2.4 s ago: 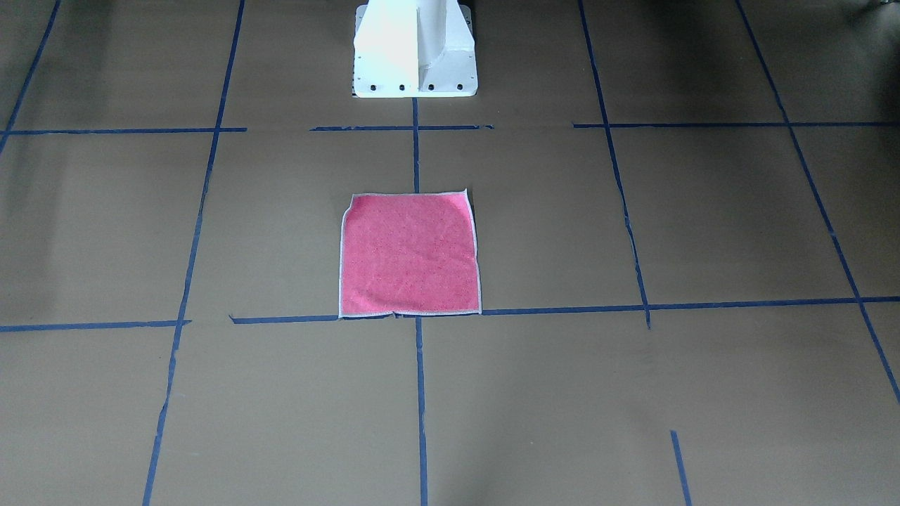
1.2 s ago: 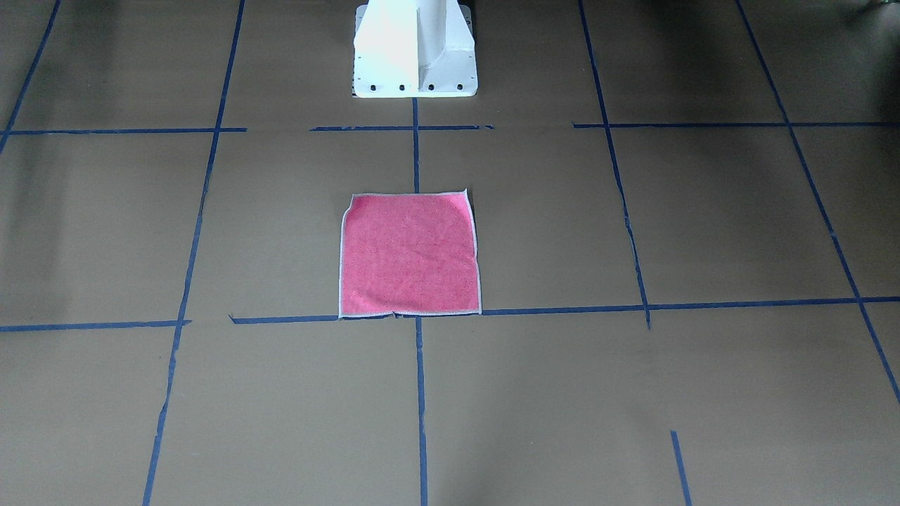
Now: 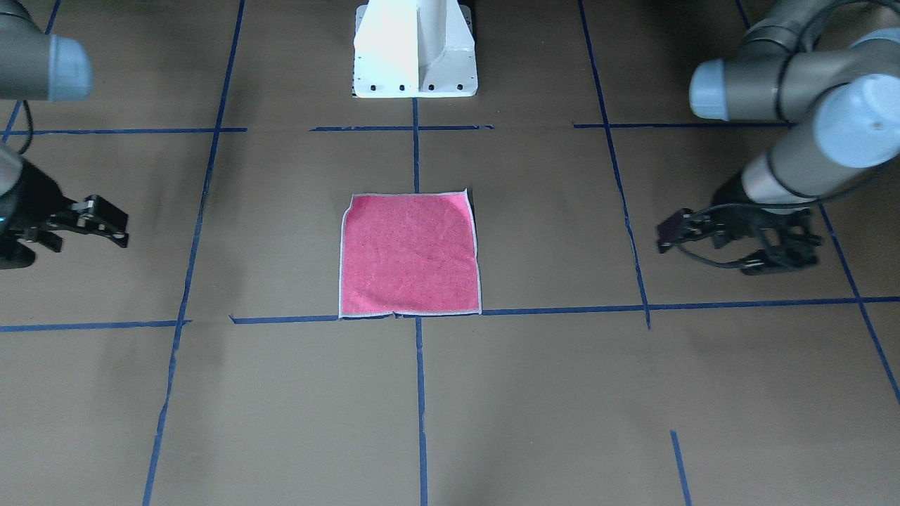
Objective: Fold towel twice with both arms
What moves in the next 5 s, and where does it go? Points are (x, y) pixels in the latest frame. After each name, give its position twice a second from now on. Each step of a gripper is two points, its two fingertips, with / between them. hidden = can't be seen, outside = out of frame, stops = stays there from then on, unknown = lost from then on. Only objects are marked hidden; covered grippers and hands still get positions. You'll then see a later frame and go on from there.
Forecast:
robot's left gripper: (716, 244)/(665, 248) (583, 219)/(537, 235) (512, 192)/(475, 218) (486, 177)/(453, 207) (486, 172)/(453, 202) (482, 167)/(449, 194) (485, 170)/(451, 197) (486, 175)/(452, 201) (482, 181)/(447, 204) (483, 183)/(447, 206) (478, 189)/(449, 207)
robot's right gripper: (123, 242)/(61, 246) (230, 227)/(175, 222) (290, 204)/(239, 194) (334, 190)/(288, 176) (347, 206)/(303, 189) (356, 205)/(313, 188) (363, 211)/(321, 195) (364, 213)/(323, 197) (365, 209)/(324, 193) stops

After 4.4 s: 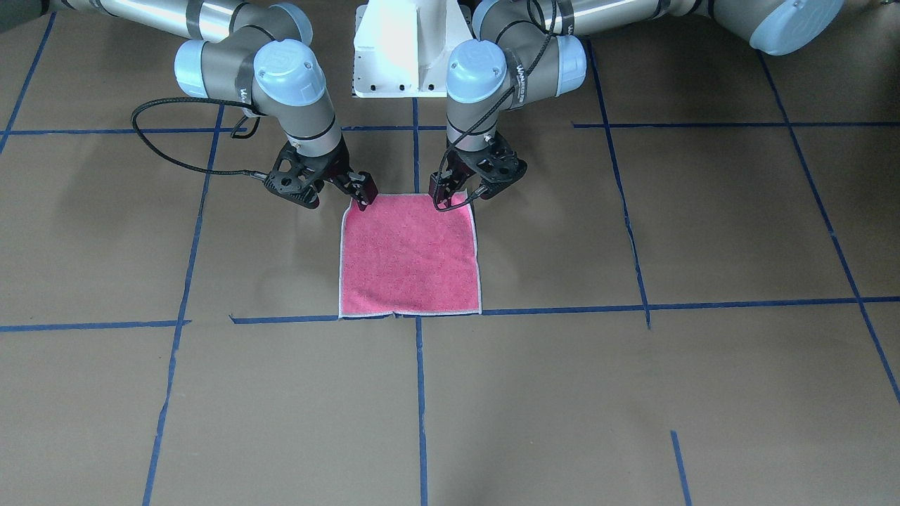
robot's left gripper: (483, 182)/(447, 205) (479, 188)/(448, 207) (474, 194)/(453, 206) (468, 197)/(454, 205) (461, 201)/(460, 201) stops
robot's right gripper: (364, 207)/(323, 191) (365, 206)/(324, 189) (365, 205)/(324, 189) (365, 205)/(324, 189) (364, 205)/(324, 189) (364, 203)/(324, 186) (370, 199)/(331, 181) (376, 200)/(336, 184) (374, 201)/(339, 187) (373, 202)/(346, 191) (365, 201)/(355, 196)

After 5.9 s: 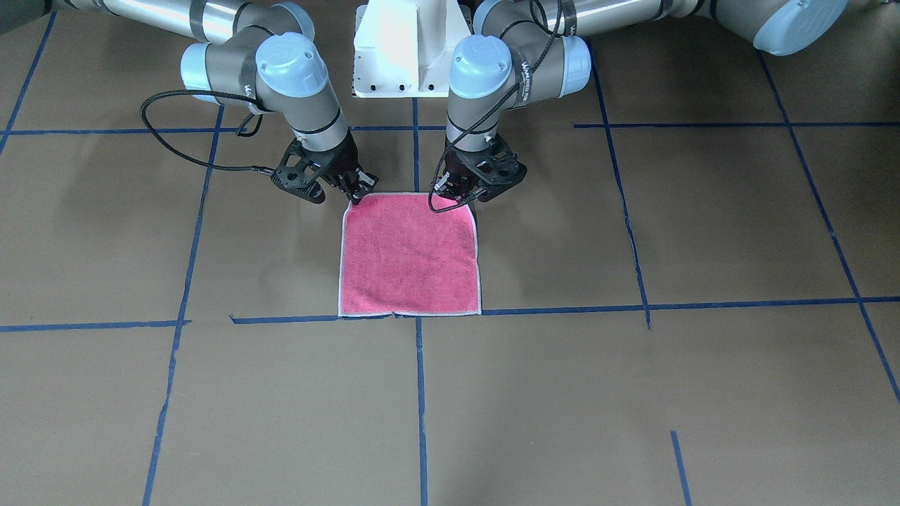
pink and grey towel: (409, 254) (412, 244) (413, 234) (413, 227) (413, 219) (413, 218) (412, 222) (413, 228) (413, 234) stops
robot's left gripper: (461, 203)/(460, 203) (461, 198)/(460, 199) (463, 171)/(463, 171) (465, 160)/(464, 161) (461, 158)/(461, 159) (459, 163)/(458, 163) (457, 176)/(457, 176) (459, 187)/(458, 187) (461, 196)/(460, 196) stops
robot's right gripper: (358, 202)/(358, 202) (359, 195)/(359, 195) (359, 176)/(359, 176) (359, 158)/(358, 158) (354, 163)/(354, 163) (349, 171)/(349, 171) (346, 174)/(346, 174) (342, 180)/(341, 180) (344, 190)/(344, 190) (354, 194)/(354, 193) (362, 214)/(362, 214)

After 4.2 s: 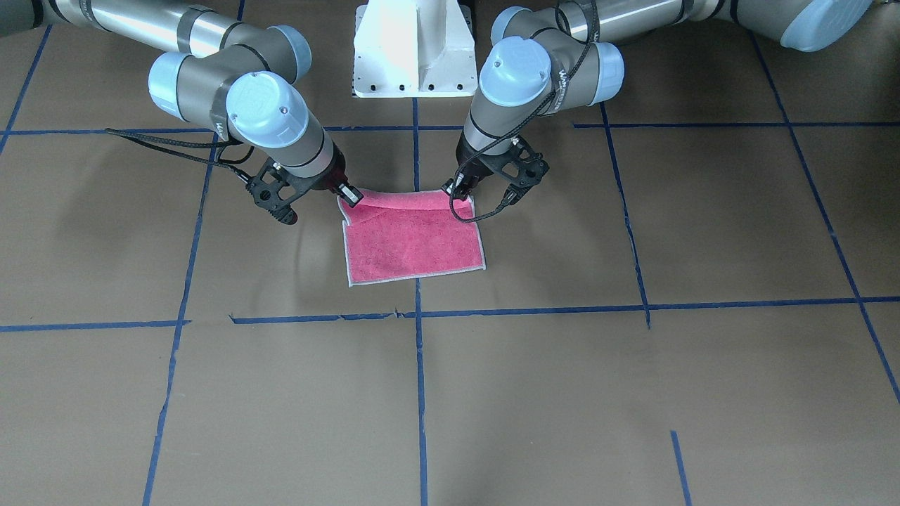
pink and grey towel: (413, 236) (413, 239) (413, 242) (415, 244) (415, 247) (415, 250) stops
robot's left gripper: (461, 197)/(461, 197) (455, 194)/(455, 194) (457, 201)/(456, 202) (460, 219)/(459, 219) (466, 230)/(465, 231) (471, 238)/(471, 239) (471, 240)/(471, 241) (484, 229)/(466, 254) (508, 227)/(482, 258) (511, 214)/(476, 232) (493, 212)/(455, 224)
robot's right gripper: (348, 193)/(347, 192) (359, 200)/(358, 199) (362, 220)/(361, 219) (360, 230)/(359, 230) (361, 244)/(361, 243) (350, 256)/(350, 255) (350, 260)/(348, 256) (343, 284)/(326, 251) (301, 308)/(279, 263) (254, 296)/(225, 258) (217, 289)/(180, 261)

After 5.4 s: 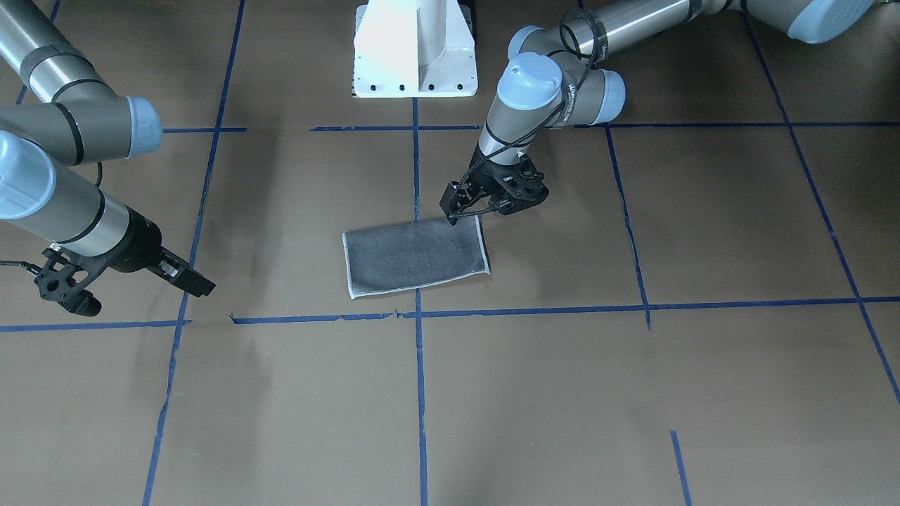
pink and grey towel: (415, 256) (415, 256) (415, 256) (413, 256) (408, 258) (403, 259) (396, 261) (385, 264) (377, 267) (370, 270) (367, 271)
robot's left gripper: (490, 210)/(452, 223) (482, 212)/(449, 222) (474, 218)/(458, 223) (473, 220)/(461, 224) (460, 222)/(460, 222) (443, 215)/(442, 215) (409, 227)/(408, 227) (367, 244)/(366, 244) (336, 255)/(335, 255) (332, 262)/(330, 261) (343, 257)/(298, 241)
robot's right gripper: (210, 289)/(172, 262) (209, 289)/(172, 262) (209, 289)/(171, 262) (208, 289)/(170, 262) (204, 290)/(167, 262) (196, 293)/(159, 264) (175, 296)/(139, 266) (142, 295)/(107, 266) (100, 289)/(67, 260) (87, 284)/(54, 256) (63, 288)/(32, 259)

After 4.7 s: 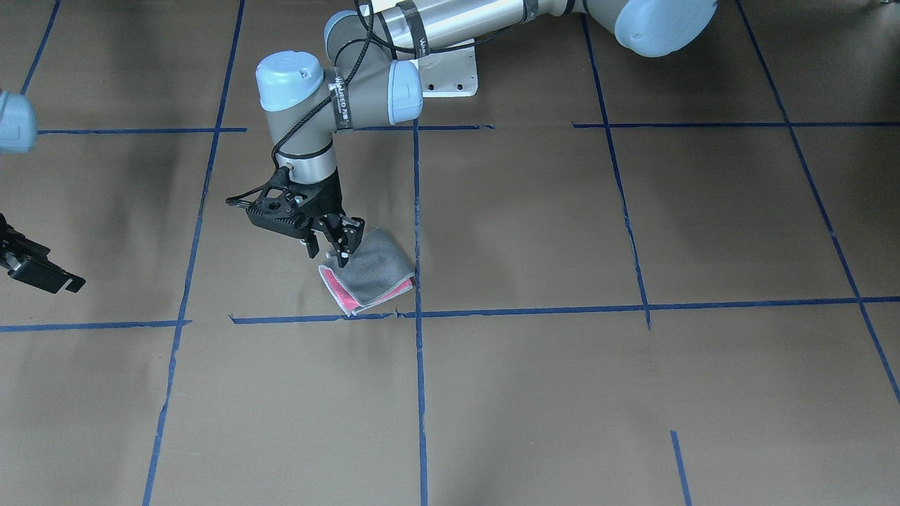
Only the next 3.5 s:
robot's left gripper: (339, 265)/(317, 257) (375, 252)/(325, 234) (539, 250)/(481, 233) (754, 264)/(693, 249) outside/(869, 241) outside outside outside
robot's right gripper: (79, 285)/(47, 256) (50, 290)/(18, 262) (5, 290)/outside outside outside outside outside outside

